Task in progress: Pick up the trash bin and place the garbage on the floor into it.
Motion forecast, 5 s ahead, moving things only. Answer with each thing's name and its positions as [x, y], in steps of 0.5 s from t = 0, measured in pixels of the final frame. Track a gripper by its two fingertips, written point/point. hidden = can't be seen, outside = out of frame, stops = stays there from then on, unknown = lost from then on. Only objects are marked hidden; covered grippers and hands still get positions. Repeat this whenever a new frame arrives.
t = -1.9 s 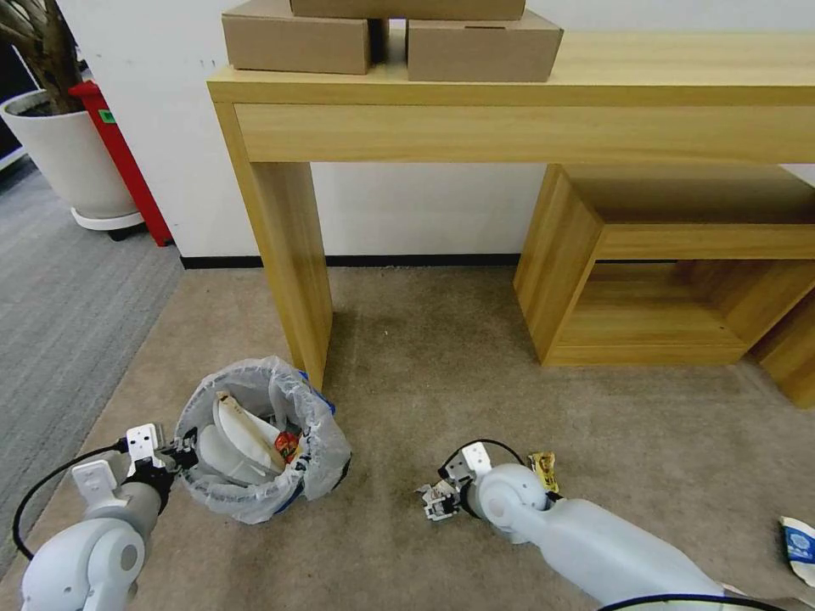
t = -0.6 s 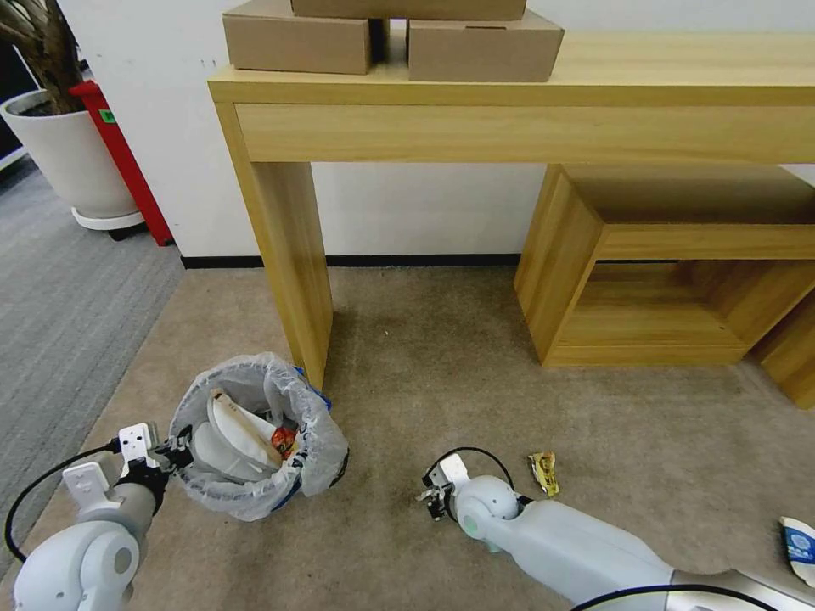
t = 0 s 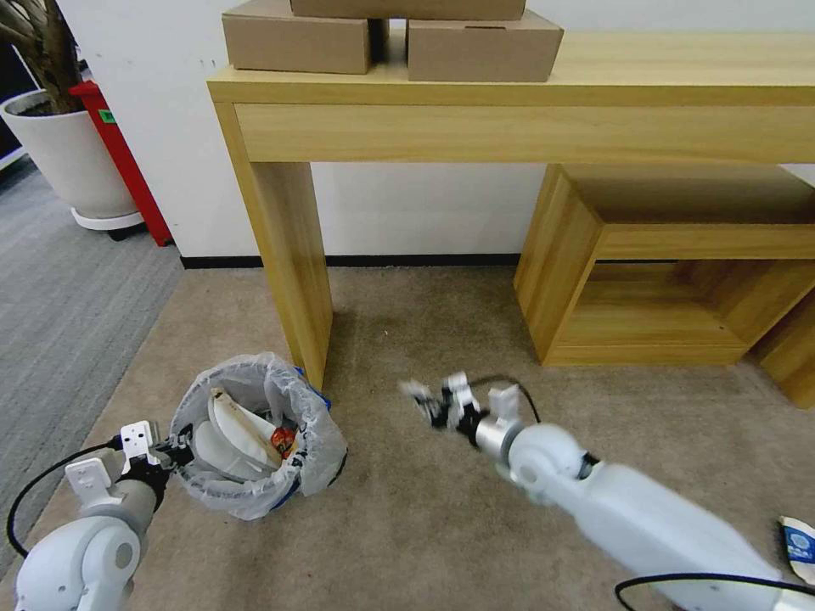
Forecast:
small crumpled paper scrap: [416, 392] [317, 355] [271, 389] [250, 413] [274, 438] [284, 453] [283, 456] [280, 457] [275, 460] [277, 464] [278, 467]
robot's right gripper: [414, 397]/[413, 397] [314, 359]/[314, 359] [252, 394]/[252, 394] [247, 412]/[244, 414] [263, 400]/[234, 422] [300, 369]/[256, 398] [347, 336]/[304, 356] [460, 272]/[420, 287] [551, 274]/[504, 288] [594, 298]/[544, 302] [606, 308]/[554, 311]

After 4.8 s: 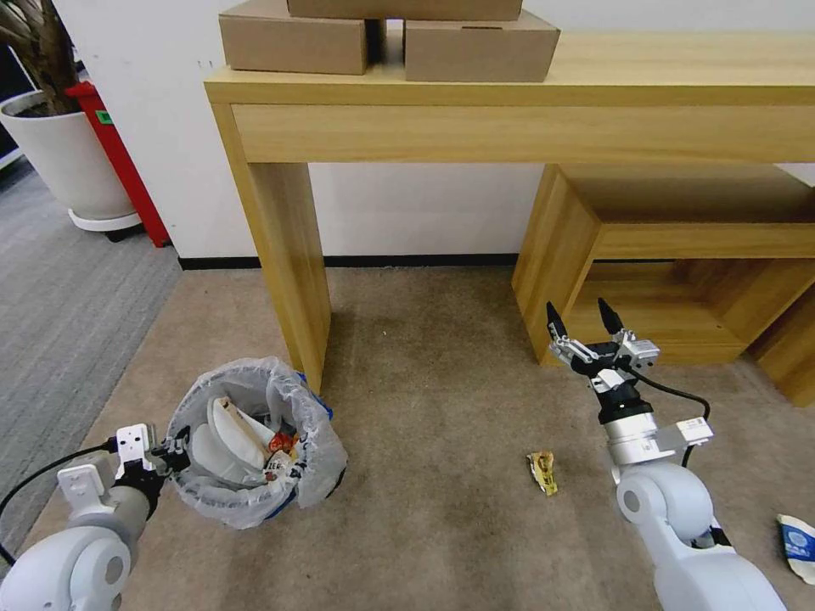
yellow snack wrapper: [544, 472] [516, 461] [462, 446] [416, 439] [400, 439] [399, 439] [396, 439] [394, 441] [391, 442] stops
crumpled white tissue: hidden hidden [643, 598] [600, 563] [586, 551] [585, 550] [581, 548] stops
robot's right gripper: [603, 302]/[552, 305] [603, 313]/[552, 314] [599, 319]/[548, 321] [596, 319]/[546, 321] [593, 319]/[543, 321] [590, 323]/[540, 324] [593, 327]/[543, 327] [591, 330]/[541, 331] [585, 335]/[537, 336] [581, 336]/[532, 337] [567, 338]/[521, 337]

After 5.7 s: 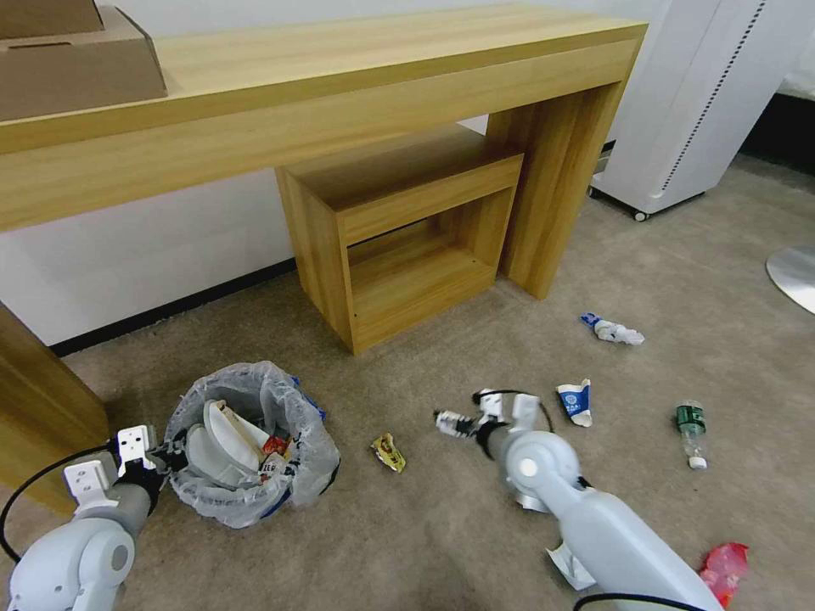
yellow snack wrapper: [388, 452] [388, 452] [388, 452] [388, 451] [388, 439] [385, 381] [325, 353] [258, 383] [243, 408] [261, 433] [272, 447]
robot's right gripper: [485, 405]/[445, 394] [431, 433]/[391, 436] [422, 440]/[384, 449] [407, 446]/[382, 453] [398, 453]/[394, 454] [414, 382]/[413, 382] [330, 348]/[330, 348] [235, 397]/[235, 397] [253, 416]/[253, 416] [267, 410]/[242, 424] [372, 268]/[327, 284]

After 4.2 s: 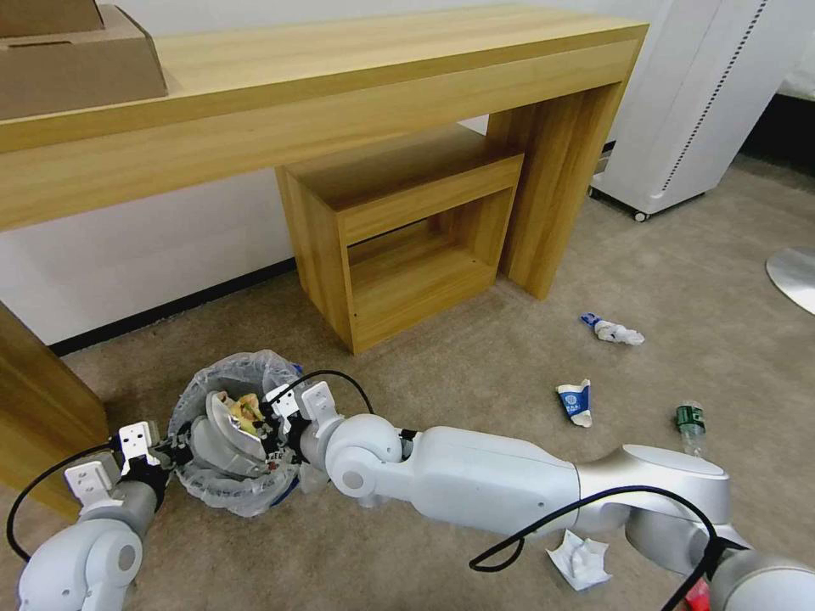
yellow snack wrapper: [246, 415] [271, 446] [272, 449] [272, 452] [273, 455] [273, 455] [274, 456] [272, 457] stops
crumpled white tissue: [579, 560] [579, 560] [579, 560] [579, 560] [576, 558] [560, 548] [544, 538] [520, 525] [492, 513] [475, 507] [472, 507]
robot's right gripper: [261, 419]/[252, 424] [258, 357]/[220, 376] [469, 231]/[423, 240] [600, 266]/[549, 264] [627, 304]/[573, 297] [634, 314]/[580, 303] [631, 320]/[577, 309] [629, 321]/[575, 310] stops

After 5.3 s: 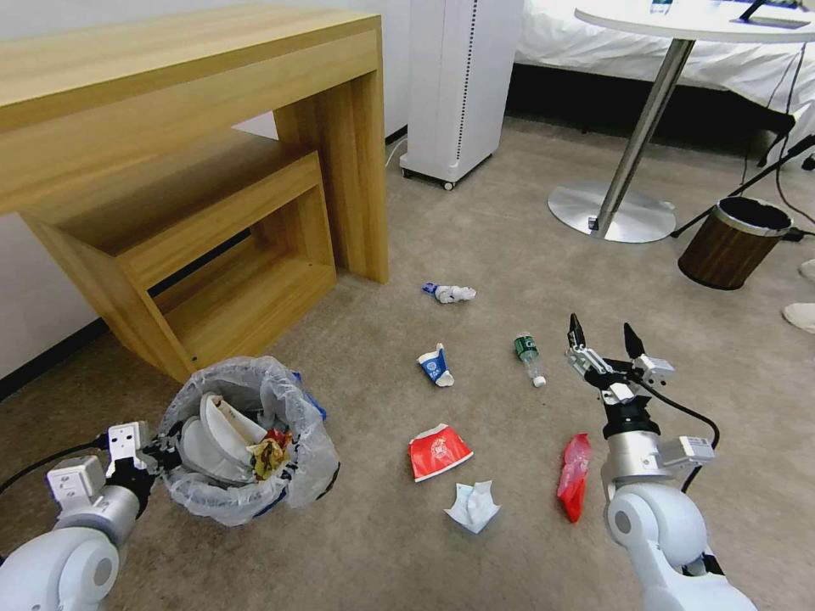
crumpled white tissue: [472, 507] [472, 507] [472, 509] [472, 509] [472, 509] [472, 509] [448, 480] [424, 451] [400, 423] [317, 373] [228, 402]
robot's right gripper: [628, 326]/[576, 316] [639, 330]/[585, 319] [619, 350]/[568, 337] [546, 469]/[500, 456] [522, 497]/[477, 487] [498, 504]/[456, 497] [487, 506]/[469, 503] [477, 478]/[477, 478] [412, 407]/[412, 407] [331, 358]/[331, 358] [240, 390]/[240, 391]

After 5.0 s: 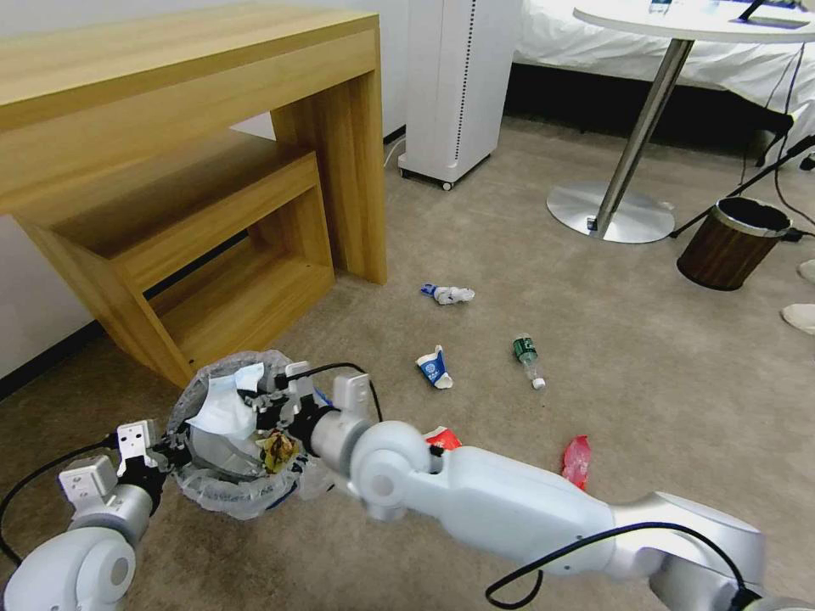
trash bin with plastic liner: [255, 434] [257, 434] [259, 436] [260, 437] [260, 436] [260, 436] [262, 437] [263, 441] [271, 443] stops
yellow snack wrapper: [274, 452] [276, 452] [278, 454] [279, 454] [279, 454] [279, 454] [281, 455] [282, 459] [290, 461] stops
crumpled white tissue: [228, 402] [257, 429] [270, 433] [274, 436] [274, 436] [274, 436] [276, 437] [278, 442] [285, 443] stops
robot's left gripper: [188, 422]/[188, 422] [189, 423]/[189, 423] [191, 425]/[191, 425] [192, 426]/[193, 426] [192, 426]/[192, 426] [190, 426]/[191, 426] [192, 427]/[192, 427] [193, 429]/[194, 429] [204, 433]/[204, 433] stops
robot's right gripper: [240, 390]/[240, 391] [267, 419]/[267, 419] [289, 418]/[275, 422] [303, 415]/[259, 430] [309, 324]/[262, 342] [470, 272]/[431, 275] [535, 318]/[496, 305] [526, 373]/[494, 345] [487, 419]/[459, 390] [455, 427]/[424, 401] [444, 440]/[419, 421]

